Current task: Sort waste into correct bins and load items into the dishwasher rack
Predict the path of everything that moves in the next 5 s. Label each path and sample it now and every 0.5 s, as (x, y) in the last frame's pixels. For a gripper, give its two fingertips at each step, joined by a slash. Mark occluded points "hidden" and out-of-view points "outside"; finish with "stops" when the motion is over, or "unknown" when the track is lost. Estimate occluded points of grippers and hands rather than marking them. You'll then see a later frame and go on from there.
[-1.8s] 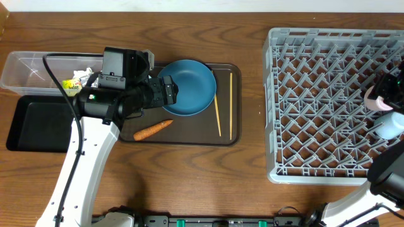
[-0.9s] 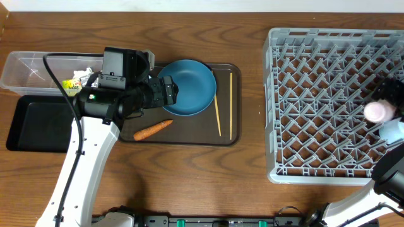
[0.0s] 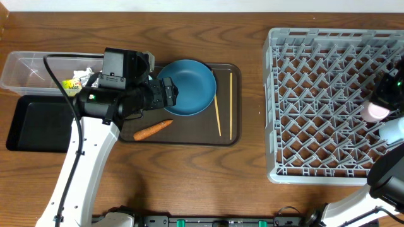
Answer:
robot's left gripper: (150, 94)/(177, 90) (150, 94)/(177, 90) (150, 94)/(178, 90) (133, 92)/(165, 87) (139, 88)/(166, 84) (152, 97)/(178, 94) (154, 101)/(180, 97) (105, 102)/(136, 89) (74, 122)/(101, 99) stops
robot's right gripper: (373, 100)/(375, 102) (383, 102)/(390, 107) (384, 95)/(398, 105) (326, 77)/(345, 82) (289, 88)/(308, 87) (288, 94)/(307, 93) (288, 92)/(307, 91) (243, 64)/(264, 59) (203, 77)/(219, 74) (211, 83)/(214, 83) (213, 84)/(213, 84)

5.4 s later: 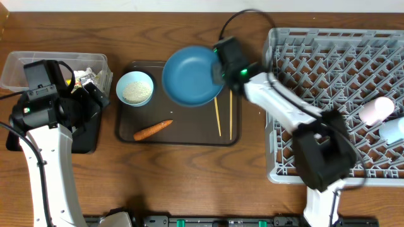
large dark blue bowl: (193, 76) (225, 43) hidden hidden hidden (377, 35) (376, 45) (375, 46) (362, 53) (349, 55) (331, 61)
robot's right gripper: (224, 66)/(224, 66) (320, 20)/(320, 20) outside outside outside (393, 23)/(393, 23) (395, 34)/(395, 34) (393, 37)/(393, 37) (363, 43)/(373, 39) (344, 64)/(366, 54) (307, 77)/(335, 69)

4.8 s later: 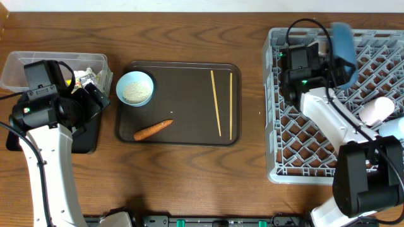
large dark blue bowl: (343, 55) (311, 68) stops
wooden chopstick A: (216, 103) (216, 103) (216, 103) (216, 103) (216, 103) (216, 103) (216, 103) (213, 104) (212, 104) (215, 105) (266, 88)
robot's left gripper: (75, 123)/(102, 100) (75, 123)/(102, 100) (75, 123)/(101, 100) (106, 99)/(138, 87) (104, 116)/(136, 104) (93, 122)/(123, 105) stops
robot's right gripper: (326, 77)/(351, 68) (299, 75)/(332, 69) (293, 79)/(325, 73) (258, 91)/(289, 82) (232, 92)/(258, 86) (194, 82)/(217, 78) (202, 96)/(222, 93) (207, 102)/(218, 101) (212, 103)/(212, 103) (215, 102)/(215, 102) (268, 82)/(268, 82)

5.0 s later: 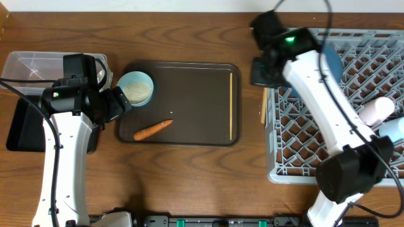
wooden chopstick A: (266, 88) (290, 119) (283, 128) (276, 128) stops
wooden chopstick B: (231, 106) (231, 106) (231, 106) (231, 106) (231, 106) (231, 106) (231, 107) (234, 102) (287, 105) (285, 112) (284, 120)
robot's right gripper: (268, 82)/(268, 82) (290, 112)/(290, 112) (283, 125)/(284, 125) (267, 99)/(286, 99) (225, 93)/(244, 91) (221, 106)/(236, 105) (231, 105)/(231, 105) (235, 97)/(235, 97) (287, 100)/(287, 100) (283, 120)/(284, 120) (278, 120)/(286, 120)

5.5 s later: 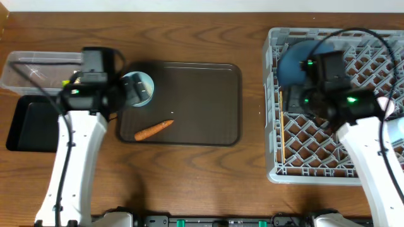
small light blue bowl: (136, 89) (136, 89) (136, 89) (137, 89) (140, 92) (141, 95) (137, 103) (116, 107) (91, 112) (72, 115) (75, 113)
white rice: (138, 92) hidden hidden hidden hidden (142, 99) (137, 107) (116, 112) (91, 116) (72, 119) (75, 125)
robot's left gripper: (113, 99)/(144, 88) (142, 87)/(171, 83) (147, 89)/(174, 88) (154, 92)/(169, 91) (157, 97)/(164, 97) (158, 96)/(159, 96) (154, 102)/(155, 102) (133, 103)/(134, 103) (101, 103)/(102, 102) (79, 96)/(80, 96) (76, 99)/(76, 98)
robot's right gripper: (286, 98)/(309, 101) (315, 114)/(339, 121) (315, 115)/(338, 121) (315, 115)/(338, 121) (314, 118)/(336, 123) stops

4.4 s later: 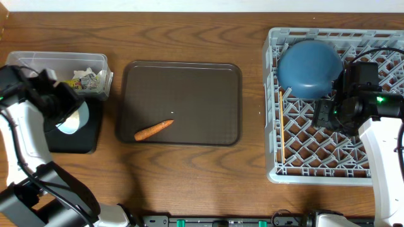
small light blue bowl: (71, 115) (78, 114) (66, 108) (63, 106) (64, 107) (62, 110) (63, 110) (66, 113) (81, 109) (143, 101) (183, 104)
white rice: (71, 119) (76, 123) (70, 132) stops
robot's left gripper: (81, 98)/(82, 98) (79, 100)/(79, 99) (59, 95)/(59, 95) (56, 94)/(56, 94) (56, 95)/(56, 95) (53, 98)/(53, 97) (54, 98)/(54, 98) (57, 101)/(57, 100) (62, 91)/(61, 90) (152, 81)/(152, 80) (207, 109)/(208, 109)

